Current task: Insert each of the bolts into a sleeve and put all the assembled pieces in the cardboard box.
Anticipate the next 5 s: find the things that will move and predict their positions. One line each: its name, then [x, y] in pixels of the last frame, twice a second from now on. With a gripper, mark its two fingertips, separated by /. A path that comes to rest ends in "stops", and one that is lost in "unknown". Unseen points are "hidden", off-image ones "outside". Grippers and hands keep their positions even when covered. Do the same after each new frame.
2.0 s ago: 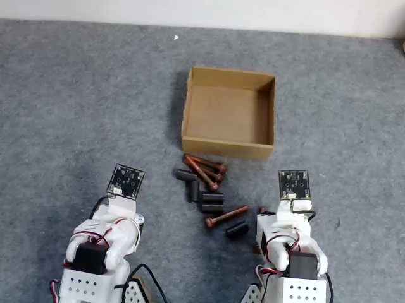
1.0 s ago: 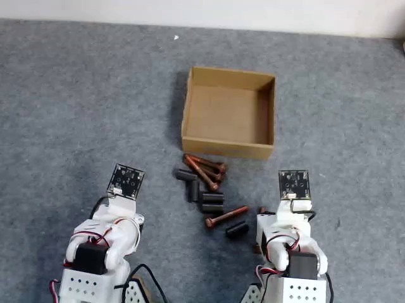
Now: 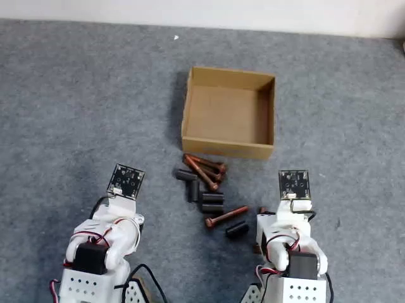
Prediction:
left gripper: [120, 215]/[125, 216] [120, 215]/[125, 216] [120, 215]/[125, 216] [120, 215]/[125, 216] [120, 215]/[125, 216] [120, 215]/[125, 216] [120, 215]/[125, 216] [120, 215]/[125, 216] [120, 215]/[125, 216] [120, 209]/[125, 210] [120, 179]/[125, 182]
right gripper: [282, 218]/[287, 218] [268, 202]/[273, 201] [255, 186]/[260, 184] [235, 185]/[243, 182] [214, 188]/[226, 184] [192, 192]/[208, 185] [188, 192]/[201, 188] [211, 172]/[224, 168] [252, 181]/[266, 180] [280, 192]/[293, 193] [292, 191]/[304, 194]

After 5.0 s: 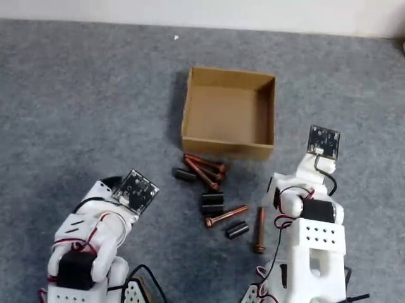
black sleeve: [185, 175] hidden hidden hidden hidden hidden hidden hidden hidden [181, 206] [181, 206]
left gripper: [120, 179]/[125, 182] [140, 172]/[144, 177] [180, 169]/[182, 177] [192, 165]/[195, 179] [197, 166]/[199, 181] [200, 166]/[201, 182] [200, 166]/[201, 183] [201, 169]/[202, 179] [204, 169]/[204, 177] [201, 163]/[204, 171] [186, 151]/[192, 157]
right gripper: [292, 191]/[304, 194] [297, 191]/[310, 194] [299, 191]/[312, 195] [299, 191]/[312, 195] [299, 191]/[312, 195] [299, 191]/[312, 195] [301, 192]/[313, 196] [307, 193]/[319, 198] [308, 194]/[320, 199] [305, 193]/[317, 197] [287, 178]/[300, 181]

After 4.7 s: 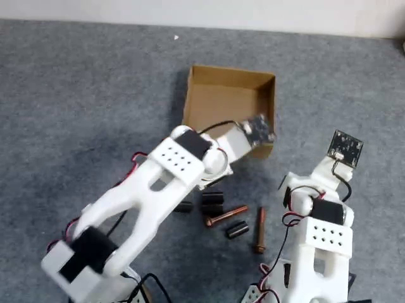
black sleeve: hidden hidden [248, 163] [209, 173] [200, 181] [201, 182] [200, 182] [200, 184] [201, 186] hidden [207, 183]
copper bolt: hidden hidden [166, 142] [164, 143] [185, 156] [190, 158] [187, 154] [190, 161] [194, 165] [200, 176] [205, 183]
left gripper: [199, 161]/[204, 168] [177, 145]/[184, 149] [159, 133]/[168, 134] [152, 132]/[165, 128] [175, 148]/[187, 146] [180, 150]/[193, 147] [177, 145]/[189, 143] [180, 151]/[193, 149] [185, 155]/[197, 154] [192, 168]/[206, 168] [193, 178]/[212, 185]
right gripper: [303, 192]/[315, 196] [276, 168]/[290, 171] [240, 161]/[255, 161] [200, 173]/[217, 167] [192, 180]/[208, 173] [193, 180]/[209, 173] [192, 180]/[208, 173] [192, 182]/[208, 175] [193, 184]/[208, 177] [197, 184]/[212, 176] [200, 182]/[215, 172]

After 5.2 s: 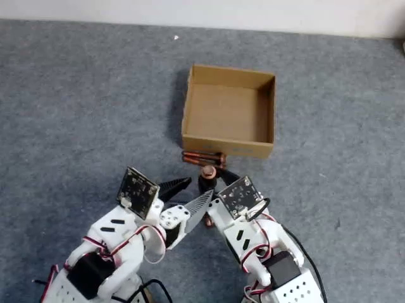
black sleeve: [207, 183] [231, 172] [239, 187] hidden hidden hidden [263, 129] hidden hidden [263, 128] [263, 128]
copper bolt: [207, 183] [231, 174] [239, 189] [243, 156] [250, 126] [255, 122] [261, 129] hidden hidden [261, 129] [261, 129]
left gripper: [191, 179]/[213, 190] [142, 155]/[147, 157] [130, 184]/[135, 186] [129, 191]/[134, 193] [128, 196]/[133, 198] [127, 196]/[131, 197] [119, 194]/[123, 196] [107, 192]/[112, 192] [96, 191]/[101, 192] [90, 191]/[94, 191] [90, 191]/[94, 191]
right gripper: [200, 181]/[216, 170] [223, 169]/[240, 163] [231, 184]/[247, 181] [236, 155]/[250, 152] [244, 127]/[257, 124] [249, 120]/[264, 118] [248, 119]/[267, 116] [219, 146]/[235, 138] [194, 185]/[206, 173] [177, 211]/[186, 196] [178, 213]/[185, 200]

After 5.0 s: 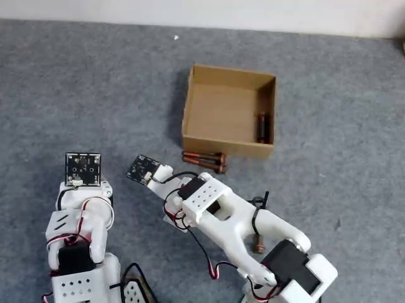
black sleeve: hidden [190, 184] [243, 171] [294, 162] [323, 163] [339, 164] stops
copper bolt: hidden [227, 217] [227, 217] [227, 217] hidden hidden hidden hidden [168, 166] [144, 183] [141, 188]
left gripper: [90, 191]/[94, 191] [90, 191]/[94, 191] [116, 166]/[120, 168] [152, 176]/[156, 181] [193, 194]/[198, 203] [222, 207]/[227, 219] [216, 202]/[221, 212] [192, 183]/[199, 188] [168, 164]/[176, 165] [138, 182]/[144, 176] [131, 188]/[139, 179]
right gripper: [178, 213]/[185, 200] [188, 195]/[196, 184] [238, 176]/[251, 171] [286, 165]/[300, 167] [315, 164]/[328, 169] [330, 165]/[342, 172] stops

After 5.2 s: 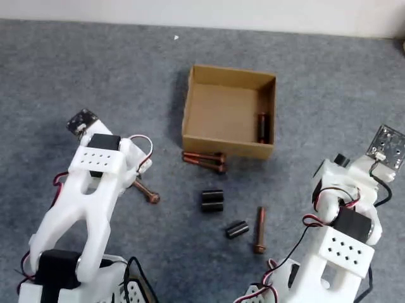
black sleeve: [339, 164] [335, 162] [333, 162] [333, 162] [333, 162] [327, 162] [298, 162] [270, 166] [244, 168] [230, 172] [216, 175]
copper bolt: [142, 188] [142, 188] [142, 188] [142, 188] [143, 186] [146, 178] hidden hidden [156, 145] [172, 145] [189, 145]
left gripper: [131, 188]/[140, 178] [123, 175]/[137, 176] [126, 170]/[133, 182] [134, 179]/[135, 193] [142, 181]/[141, 192] [144, 169]/[145, 178] [139, 156]/[143, 163] [139, 154]/[147, 158] [150, 135]/[162, 135] [165, 135]/[178, 134] [180, 134]/[194, 133]
right gripper: [330, 165]/[342, 172] [327, 163]/[339, 170] [325, 162]/[338, 169] [325, 162]/[338, 169] [325, 162]/[338, 169] [319, 163]/[332, 169] [290, 166]/[304, 168] [263, 170]/[277, 169] [236, 170]/[252, 168] [222, 173]/[238, 170] [208, 176]/[224, 171]

